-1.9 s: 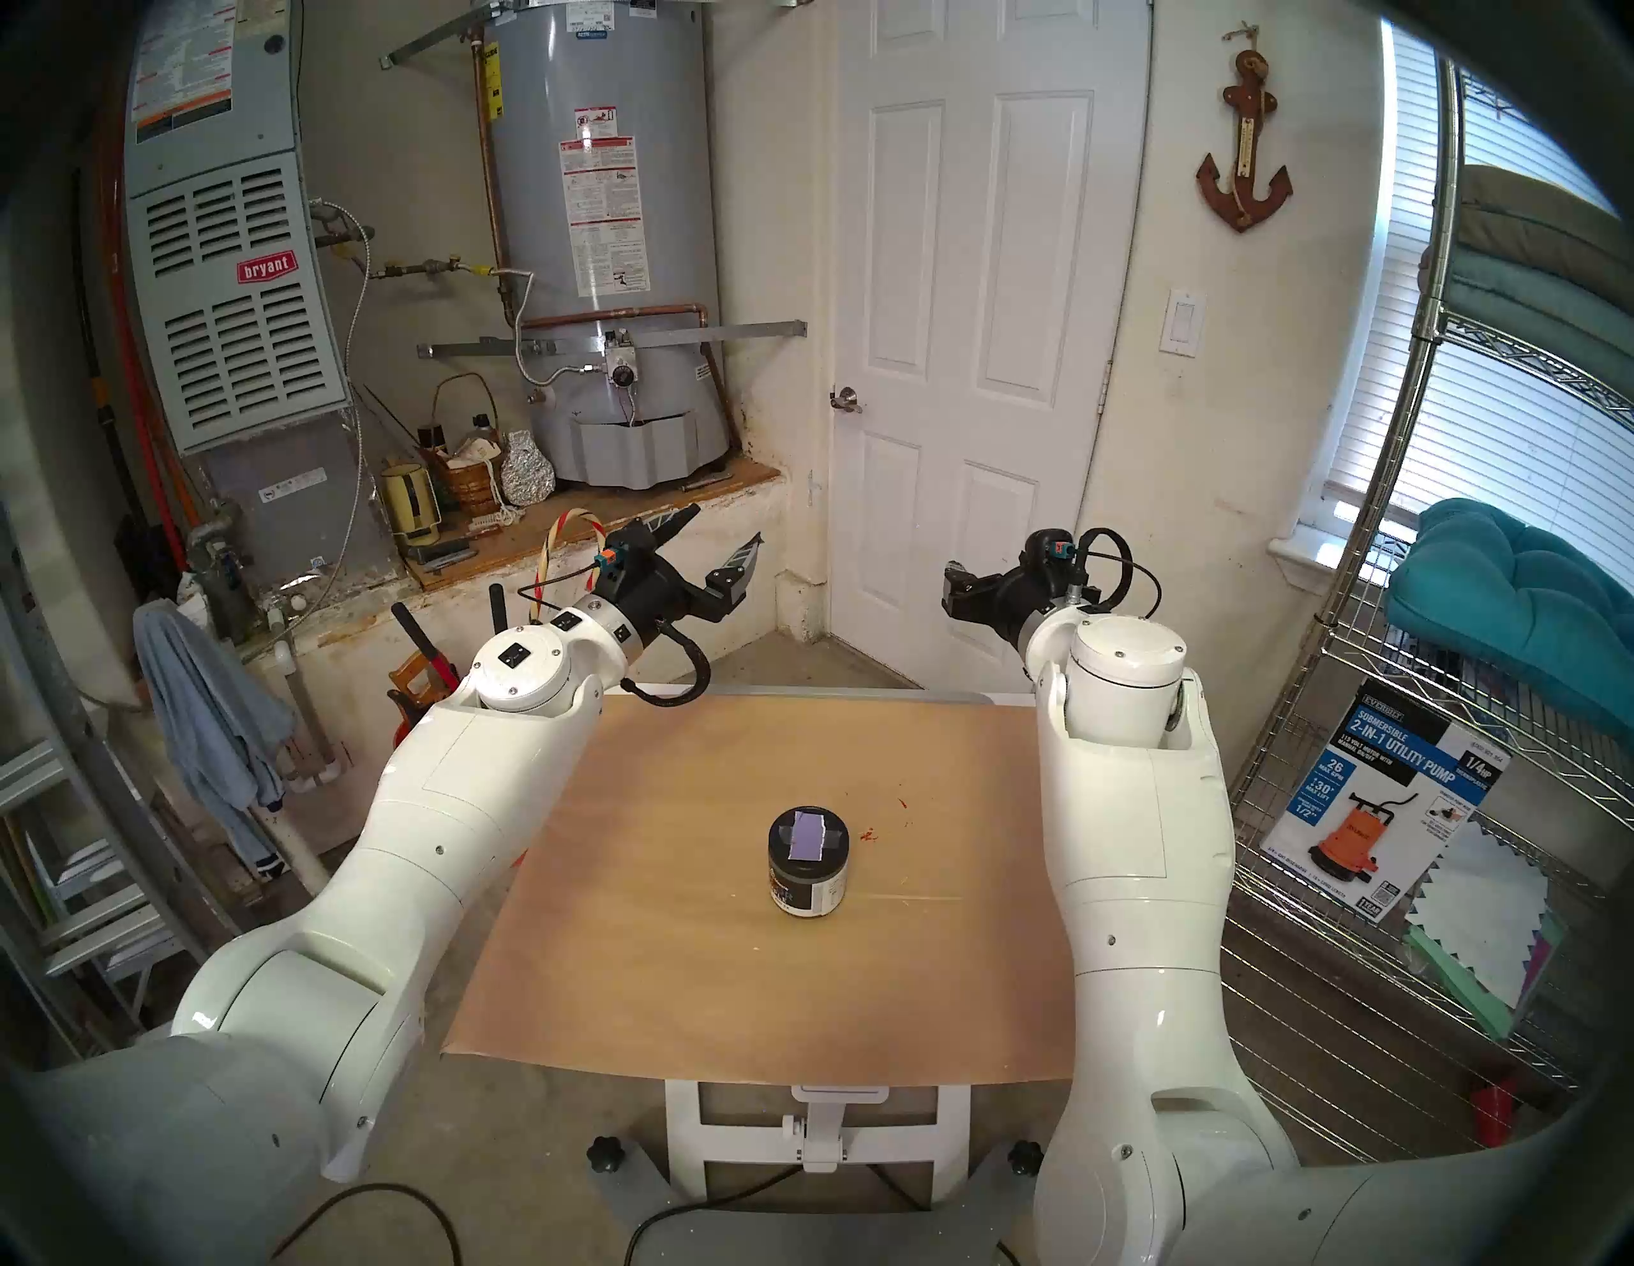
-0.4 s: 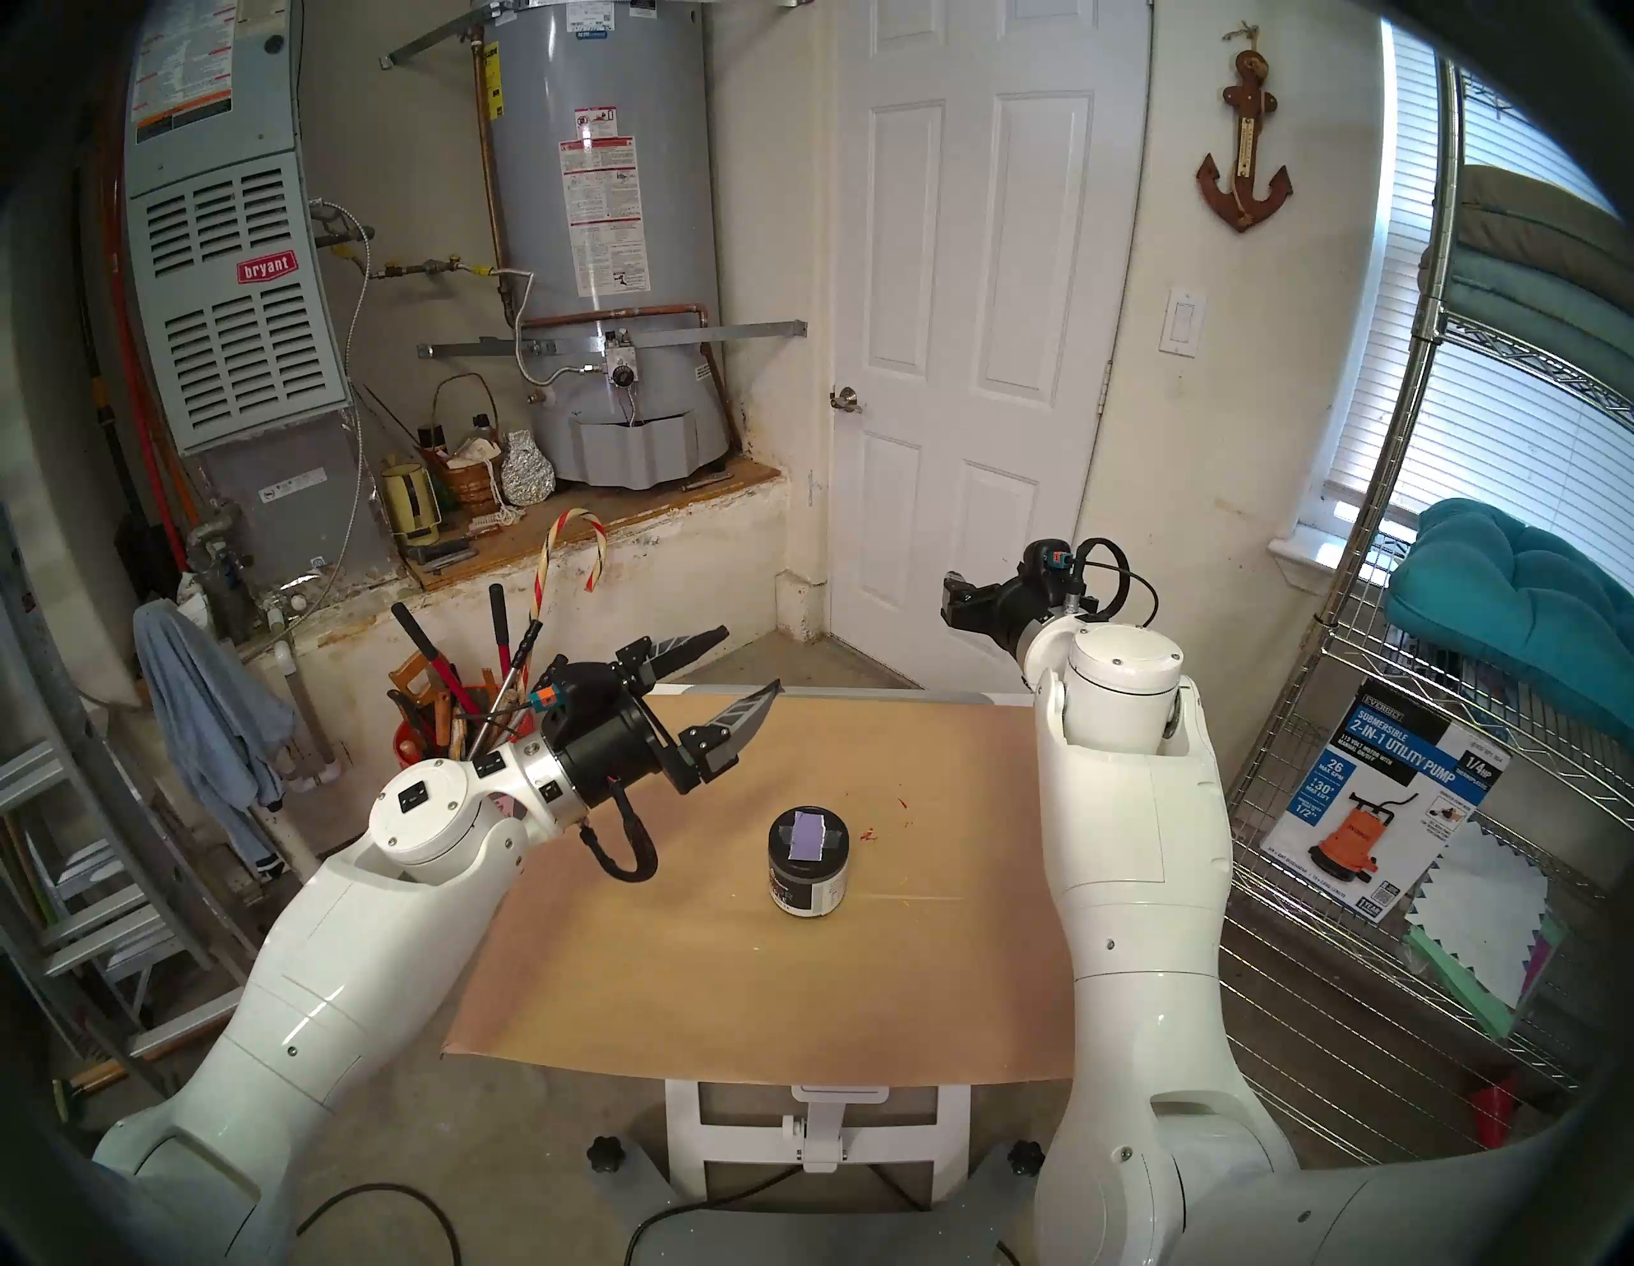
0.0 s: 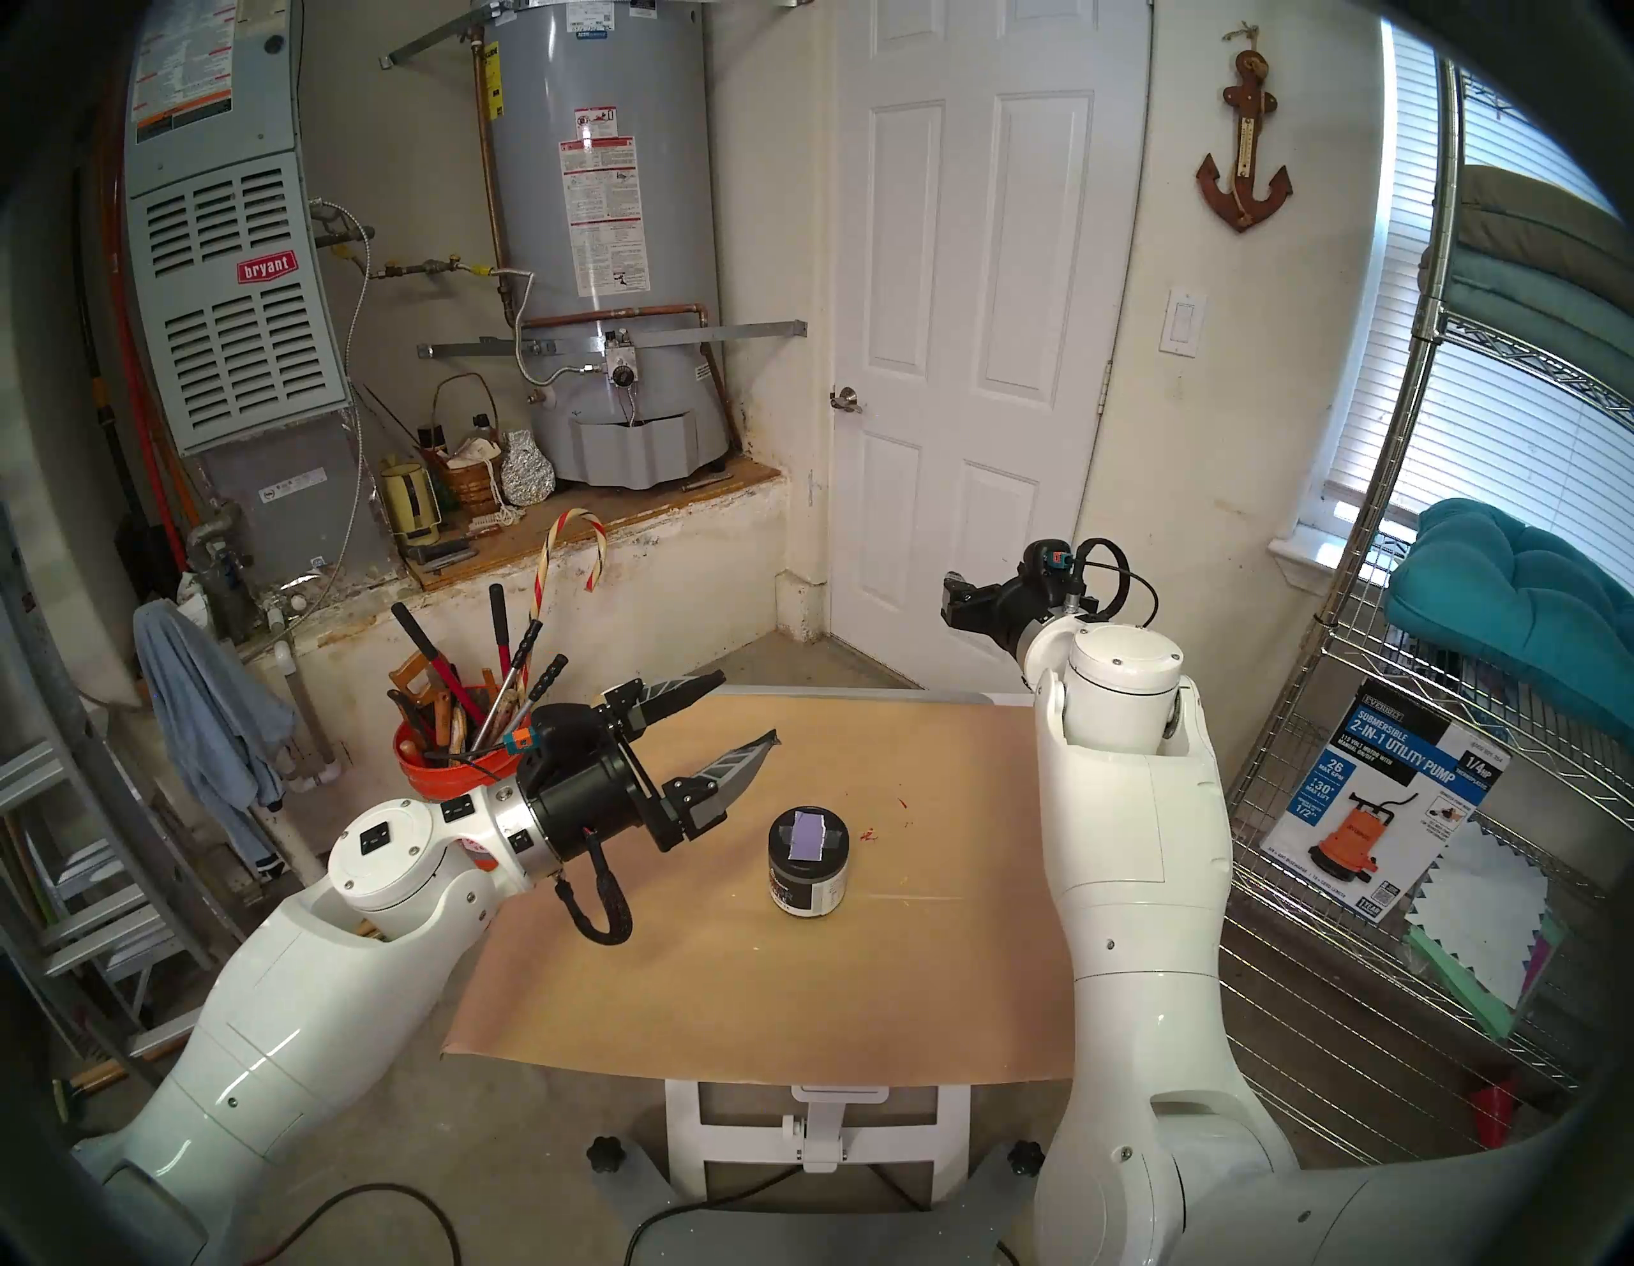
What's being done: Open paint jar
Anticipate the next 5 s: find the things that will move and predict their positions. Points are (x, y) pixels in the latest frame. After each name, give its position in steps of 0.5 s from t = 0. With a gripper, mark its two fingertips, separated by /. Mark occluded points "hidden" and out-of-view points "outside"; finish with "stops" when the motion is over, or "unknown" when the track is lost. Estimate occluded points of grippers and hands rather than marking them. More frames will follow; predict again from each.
robot's left gripper: (722, 679)/(770, 732) (705, 736)/(753, 786) (700, 804)/(753, 858) (728, 823)/(778, 884) (745, 836)/(790, 900) (756, 827)/(799, 888) (773, 821)/(811, 882) (779, 823)/(811, 882) (800, 832)/(830, 895) (800, 837)/(829, 899) (813, 830)/(841, 891)

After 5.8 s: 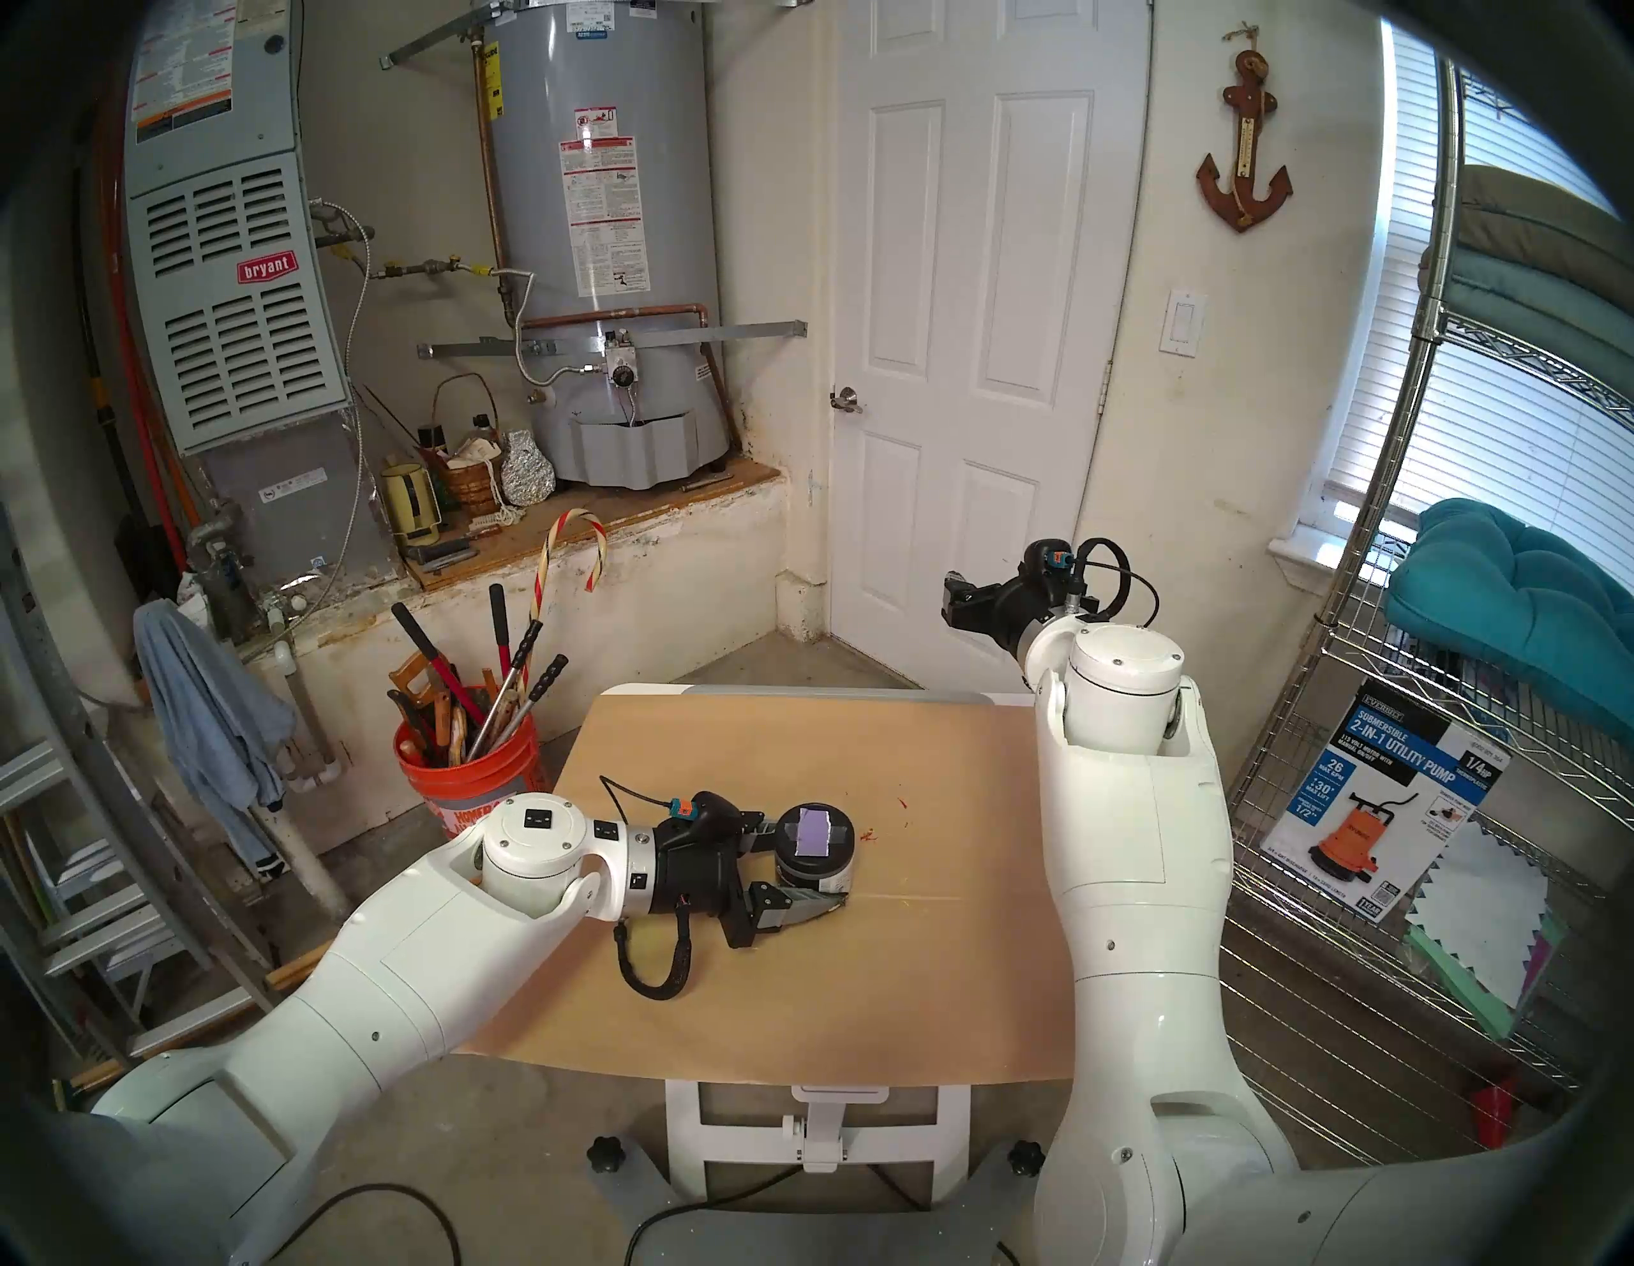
paint jar with black lid: (814, 858) (802, 854) (794, 849) stops
robot's left gripper: (818, 842)/(837, 889) (806, 842)/(821, 883) (798, 838)/(813, 879) (792, 834)/(807, 875) (788, 835)/(802, 875) (786, 835)/(798, 874) (788, 832)/(799, 872) stops
robot's right gripper: (1020, 568)/(951, 571) (1020, 568)/(951, 571) (1006, 572)/(939, 575) (957, 589)/(897, 604) (898, 651)/(844, 682) (877, 690)/(825, 733) (841, 720)/(789, 771) (834, 742)/(785, 795) (823, 760)/(772, 820) (813, 776)/(759, 835) (801, 776)/(746, 832)

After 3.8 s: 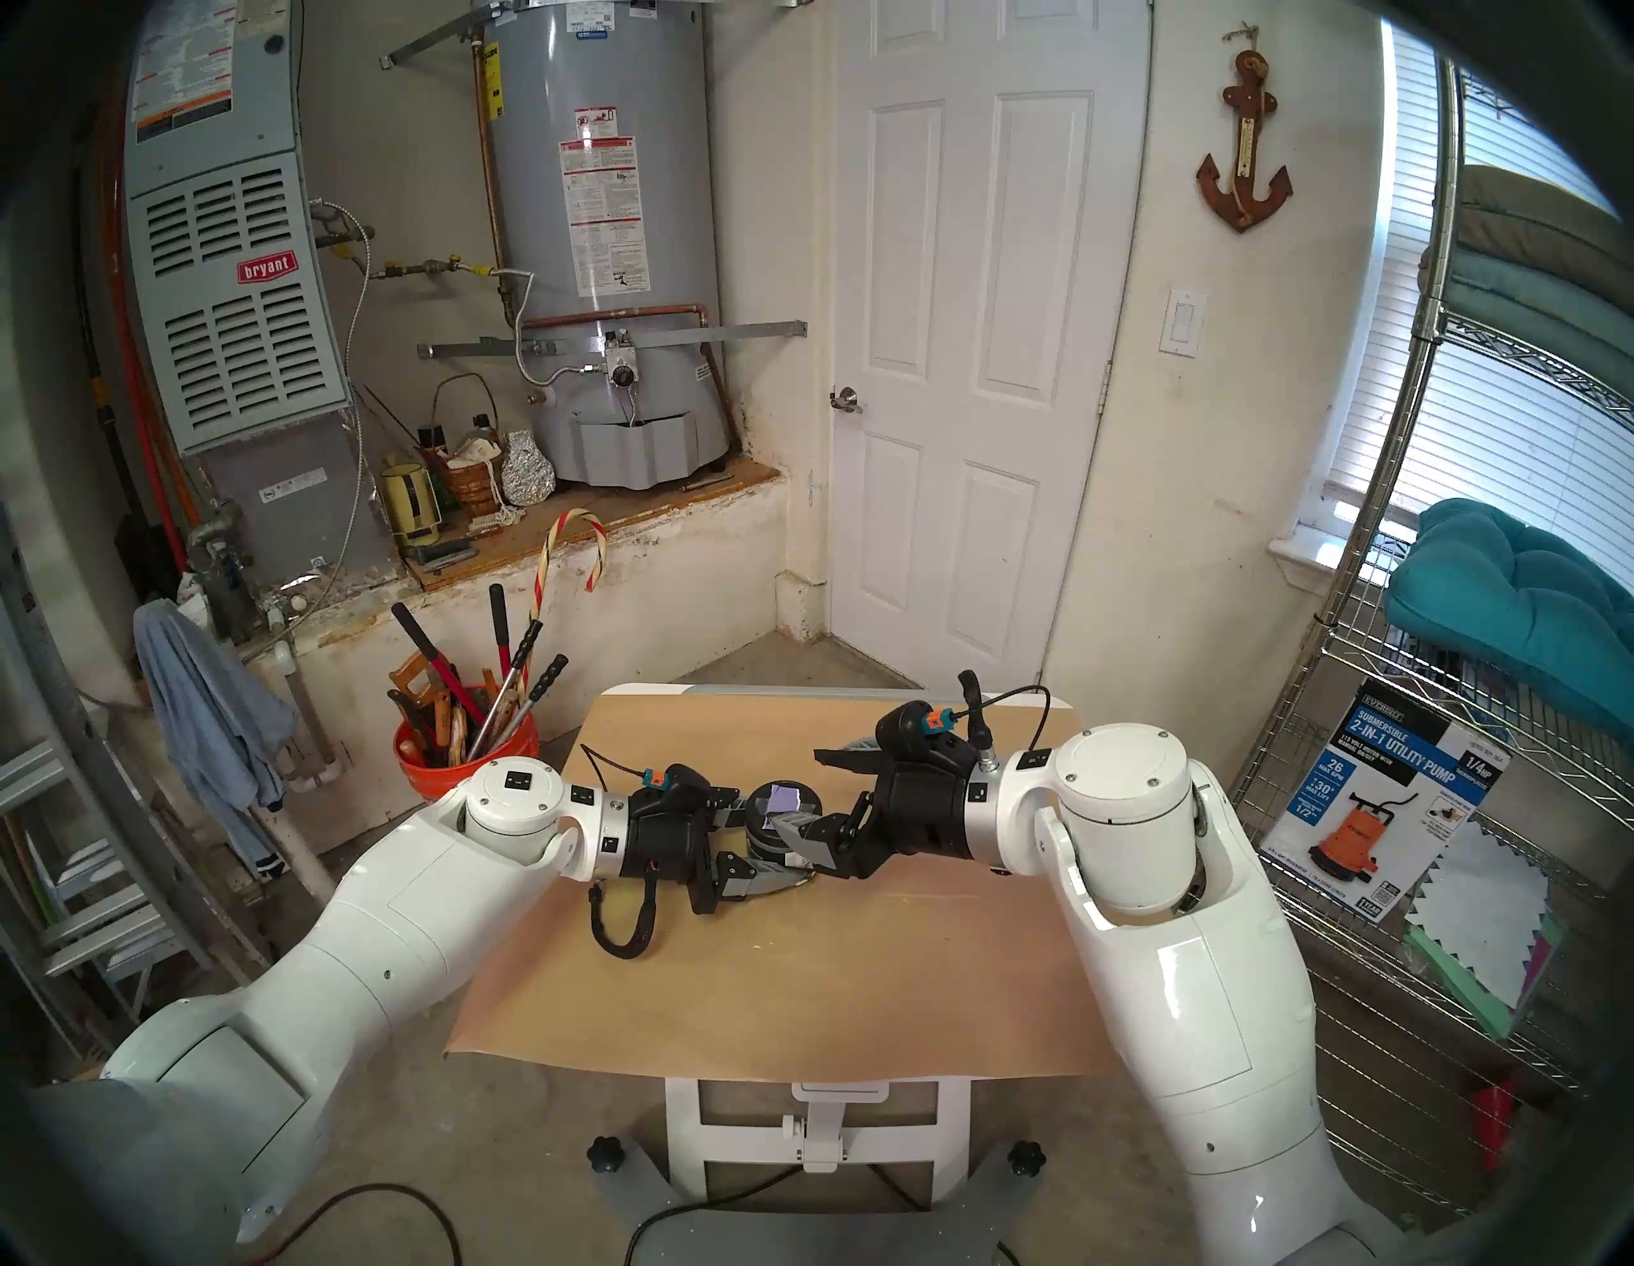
robot's right gripper: (821, 760)/(772, 816) (818, 772)/(765, 832) (806, 775)/(751, 831) (801, 776)/(745, 830) (805, 778)/(750, 832) (804, 786)/(749, 837) (805, 788)/(749, 839) (795, 797)/(759, 833) (781, 797)/(755, 834) (763, 788)/(745, 828) (767, 793)/(754, 834)

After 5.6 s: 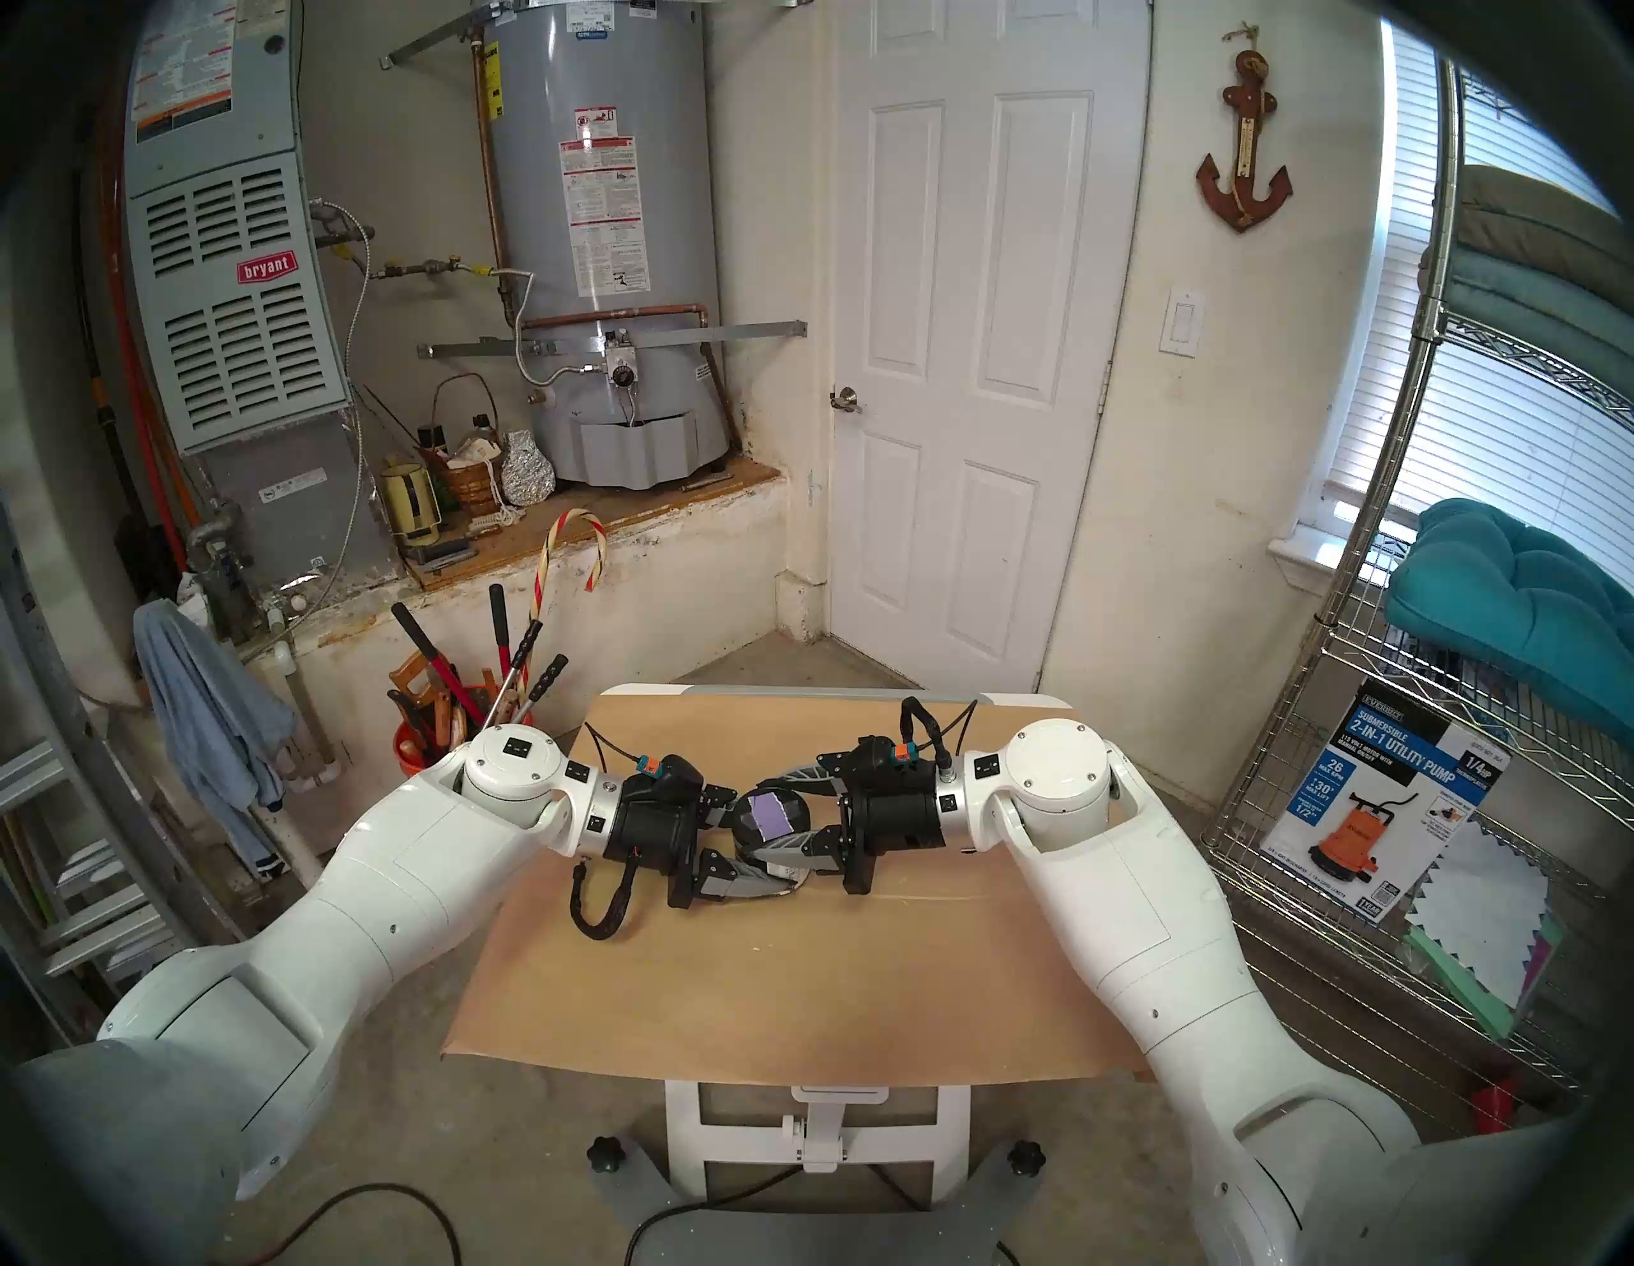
robot's right gripper: (763, 795)/(754, 839) (762, 791)/(756, 834) (809, 712)/(781, 760) (799, 761)/(761, 809) (794, 793)/(744, 844) (793, 800)/(735, 848) (790, 790)/(731, 835) (796, 792)/(738, 837) (795, 793)/(738, 837) (780, 803)/(751, 833) (771, 801)/(750, 835)

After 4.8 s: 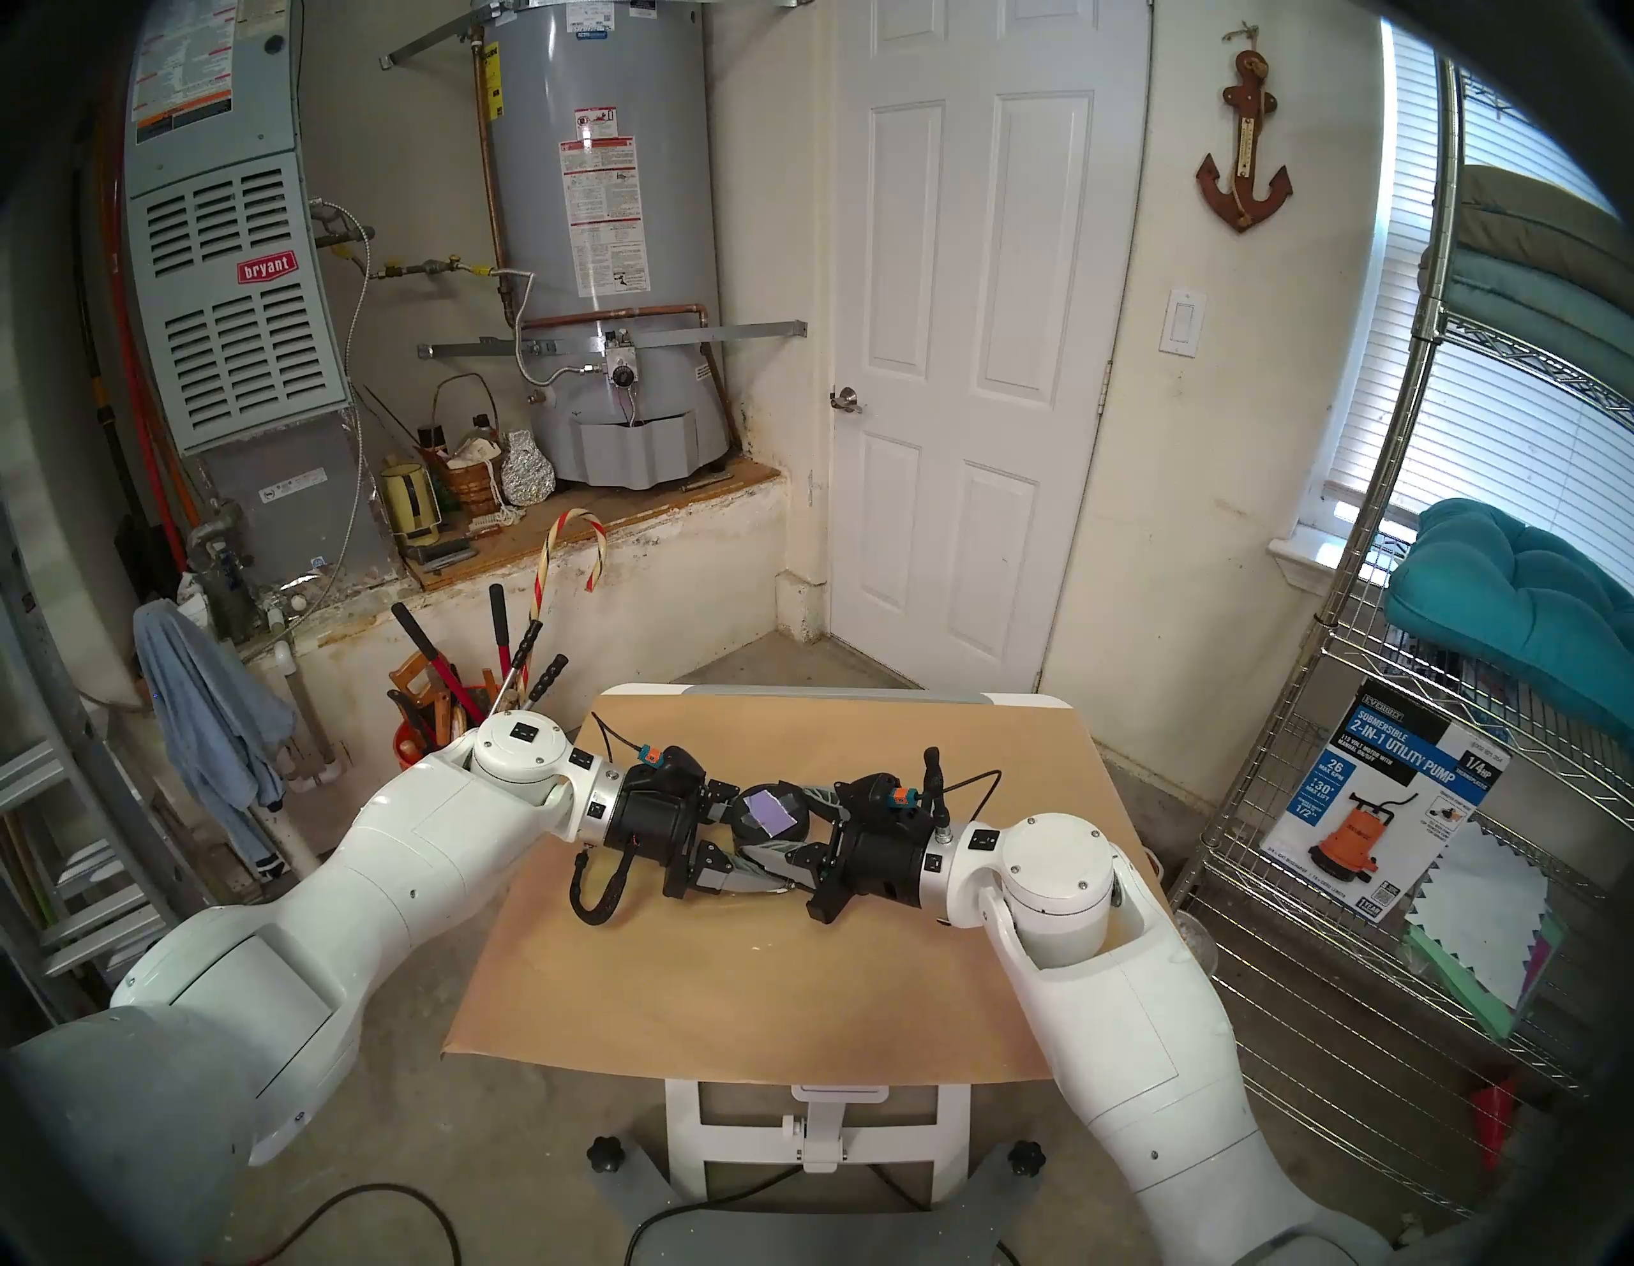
paint jar with black lid: (771, 835) (766, 837) (764, 839) (766, 844) (768, 849) (768, 853) (770, 852) (772, 846) (778, 838) (790, 827) (802, 817)
robot's left gripper: (784, 832)/(784, 871) (779, 832)/(778, 871) (778, 836)/(776, 875) (778, 838)/(775, 877) (785, 845)/(781, 884) (785, 849)/(780, 888) (781, 852)/(776, 891) (783, 846)/(778, 885) (792, 829)/(792, 868) (808, 812)/(814, 850) (809, 808)/(818, 846)
robot's right gripper: (775, 802)/(751, 834) (766, 801)/(749, 836) (762, 805)/(753, 842) (760, 805)/(755, 844) (766, 814)/(766, 854) (763, 818)/(767, 859) (757, 821)/(763, 863) (753, 777)/(763, 852) (797, 689)/(776, 749) (812, 702)/(775, 753) (820, 726)/(773, 776)

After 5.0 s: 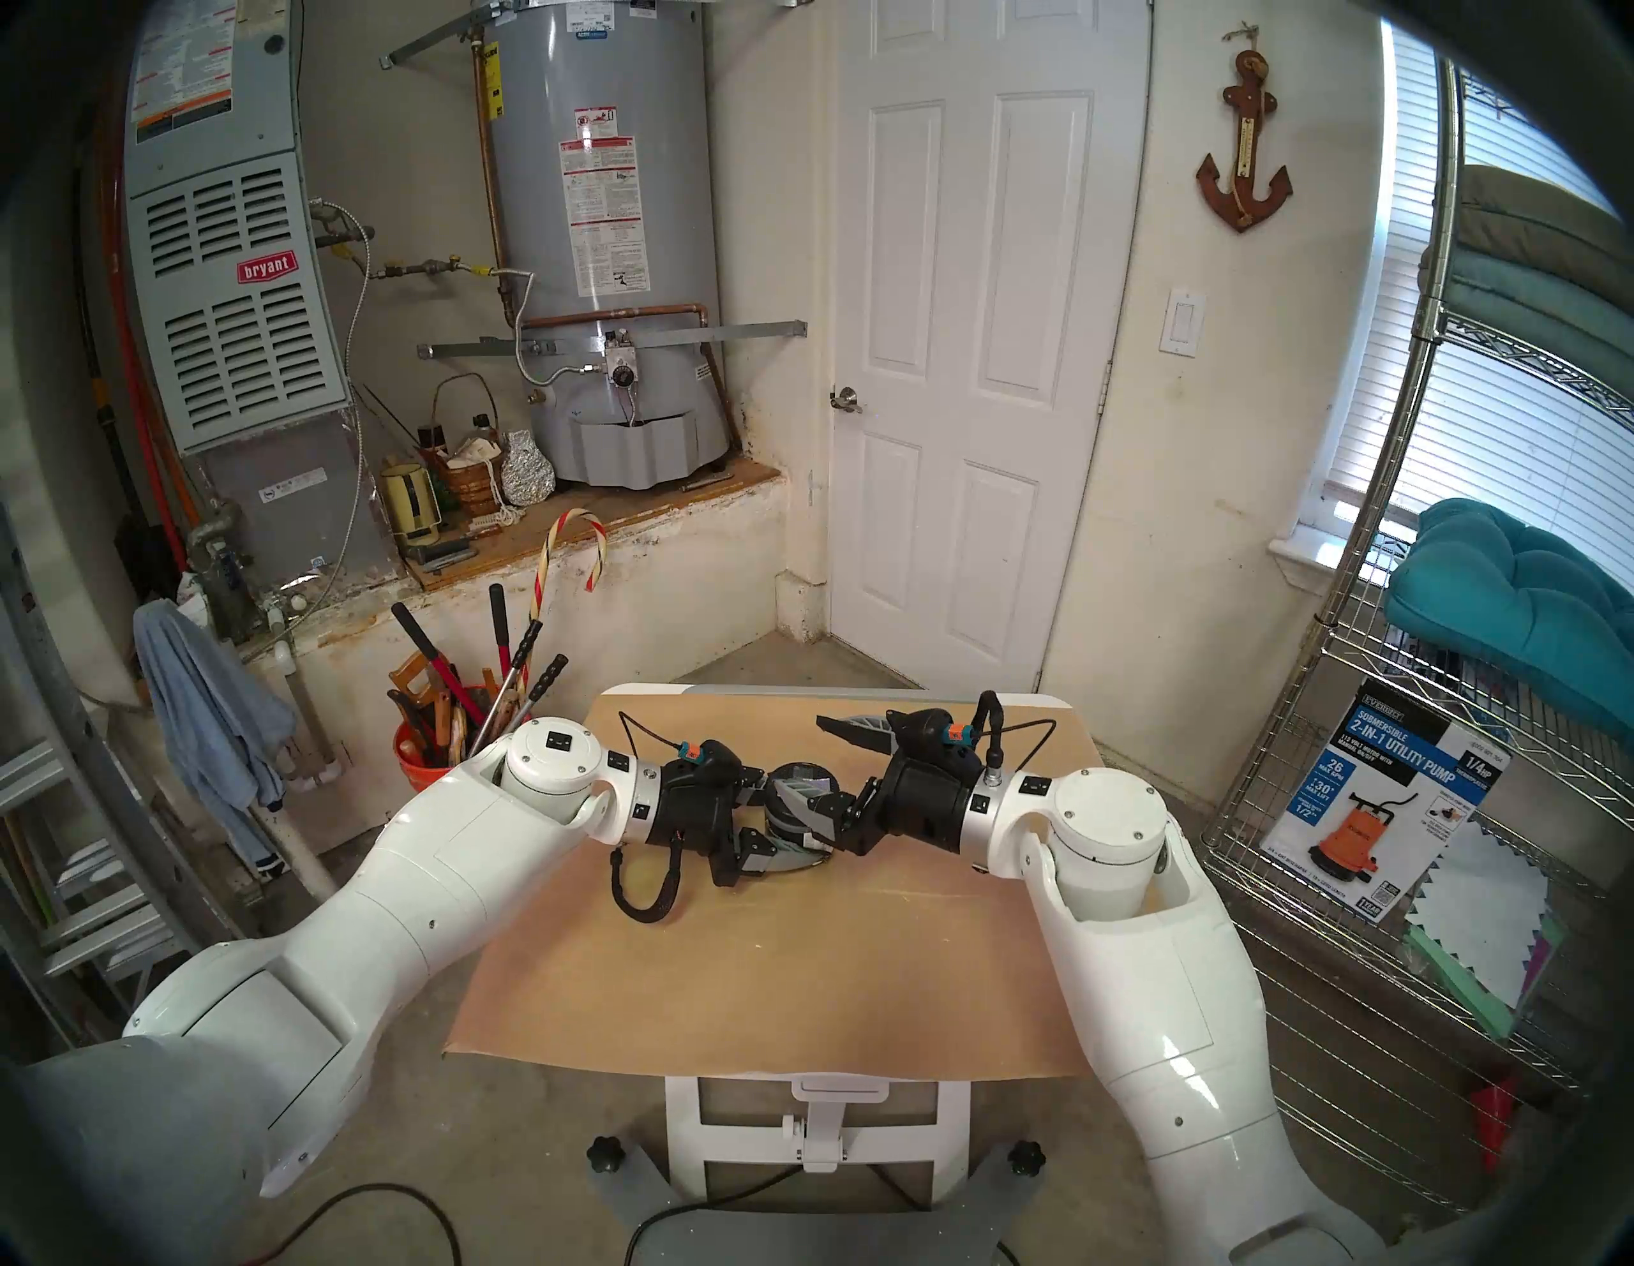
robot's right gripper: (820, 726)/(773, 776) (824, 756)/(768, 801) (816, 768)/(758, 812) (807, 768)/(748, 810) (802, 763)/(743, 803) (800, 761)/(741, 801) (800, 756)/(745, 794) (804, 756)/(750, 796) (793, 764)/(753, 793) (783, 768)/(752, 796) (769, 775)/(747, 807)

